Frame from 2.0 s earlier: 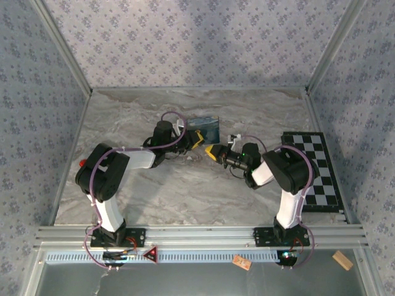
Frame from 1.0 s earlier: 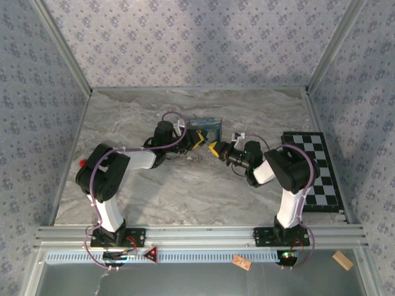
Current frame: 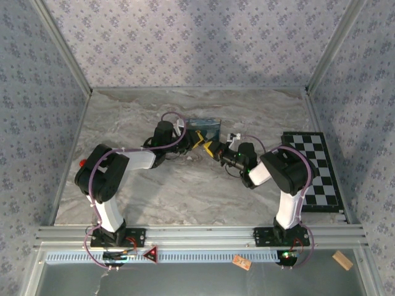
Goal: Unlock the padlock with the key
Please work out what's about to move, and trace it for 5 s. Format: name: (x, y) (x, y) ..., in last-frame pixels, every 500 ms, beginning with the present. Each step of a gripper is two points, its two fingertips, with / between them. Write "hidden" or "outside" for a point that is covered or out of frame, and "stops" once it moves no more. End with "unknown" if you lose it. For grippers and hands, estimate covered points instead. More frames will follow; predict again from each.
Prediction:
blue Starry Night tin box: (204, 132) (207, 137) (208, 138) stops
small black padlock: (204, 143) (208, 147) (208, 150) (206, 154) (205, 157) (203, 157) (204, 157) (204, 156) (205, 154) (206, 151) (206, 150)
small silver key: (206, 146) (212, 152) (211, 155) (209, 159) (206, 162) (205, 163) (206, 163) (206, 161) (207, 158) (208, 156) (209, 155)
robot's left gripper: (202, 140)/(203, 139) (205, 147)/(205, 146) (204, 147)/(205, 146) (203, 150)/(204, 149) (201, 152)/(202, 151) (201, 154)/(202, 153) (201, 154)/(202, 153) (201, 153)/(202, 152) (202, 152)/(203, 151) (203, 149)/(204, 148) (203, 149)/(204, 147)
robot's right gripper: (205, 145)/(205, 145) (212, 155)/(213, 160) (211, 153)/(215, 154) (219, 163)/(226, 159) (206, 166)/(214, 159) (198, 163)/(207, 155) (208, 161)/(217, 155) (203, 159)/(214, 152) (200, 161)/(211, 154) (203, 154)/(214, 150) (204, 157)/(214, 154)

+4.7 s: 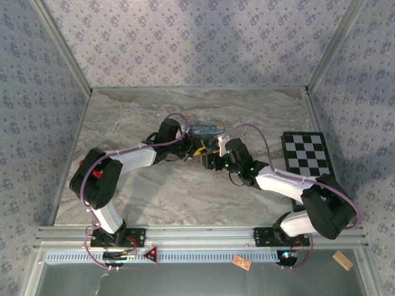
robot's right gripper: (203, 157)/(214, 154) (206, 157)/(215, 155) (207, 168)/(213, 163) (205, 164)/(211, 157) (206, 161)/(211, 155) (206, 159)/(210, 154) (208, 157)/(210, 154) (209, 155)/(210, 155) (210, 155)/(210, 155) (210, 158)/(210, 158) (208, 166)/(209, 166)

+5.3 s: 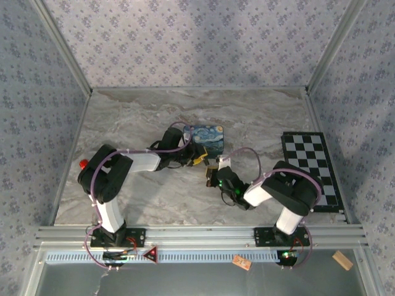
blue Starry Night tin box: (204, 142) (203, 142) (202, 142) (201, 142) (201, 142) (201, 142) (201, 142) (201, 142) (199, 143) (197, 144) (196, 144)
small silver key: (209, 166) (207, 168) (205, 169) (204, 170) stops
robot's left gripper: (203, 158)/(206, 154) (195, 162)/(202, 158) (193, 162)/(198, 160) (193, 161)/(197, 160) (193, 161)/(197, 159) (193, 160)/(197, 158) (177, 150)/(187, 148) (170, 132)/(188, 128) (182, 139)/(199, 135) (178, 154)/(195, 148) (175, 152)/(192, 145)
robot's right gripper: (208, 169)/(209, 169) (205, 171)/(206, 171) (203, 172)/(204, 172) (204, 173)/(204, 173) (202, 173)/(208, 174) (206, 167)/(216, 168) (210, 159)/(221, 161) (227, 146)/(241, 154) (208, 136)/(221, 143) (200, 130)/(213, 134) (212, 142)/(223, 145)

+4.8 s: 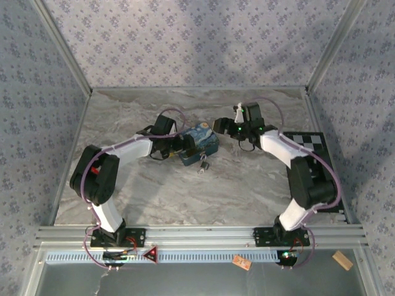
small black padlock: (204, 163) (204, 163) (204, 163) (204, 163) (203, 162) (202, 162) (202, 161) (202, 161) (203, 160) (206, 159) (211, 158)
small silver key: (201, 170) (201, 170) (201, 170) (201, 170) (199, 169) (198, 168) (198, 168) (197, 167) (201, 166) (203, 165) (208, 165)
robot's right gripper: (214, 127)/(227, 132) (209, 160)/(216, 163) (204, 158)/(209, 161) (203, 158)/(207, 159) (202, 158)/(204, 158) (204, 158)/(205, 158) (203, 157)/(203, 157) (204, 156)/(204, 156) (205, 155)/(205, 155) (209, 155)/(209, 155) (214, 155)/(214, 155)

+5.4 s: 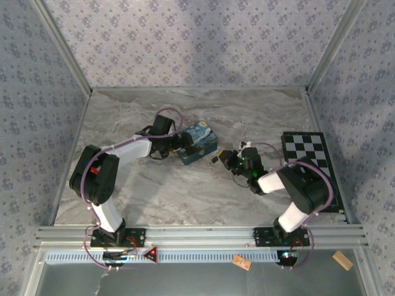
small black padlock: (215, 158) (233, 167) (241, 179) (240, 185) (237, 186) stops
small silver key: (212, 164) (233, 175) (242, 187) (241, 193) (239, 194) stops
robot's left gripper: (173, 151)/(190, 143) (167, 151)/(185, 145) (151, 153)/(170, 147) (137, 153)/(156, 145) (136, 155)/(155, 147) (135, 155)/(154, 147) (130, 154)/(150, 146) (102, 145)/(125, 135) (90, 152)/(112, 142) (108, 145)/(131, 142) (110, 144)/(131, 142)
robot's right gripper: (219, 154)/(219, 154) (236, 153)/(236, 153) (242, 175)/(243, 175) (239, 180)/(240, 180) (235, 182)/(235, 182) (232, 183)/(236, 183) (230, 174)/(245, 171) (259, 140)/(283, 145) (269, 141)/(292, 146) (264, 141)/(287, 142) (262, 141)/(285, 141)

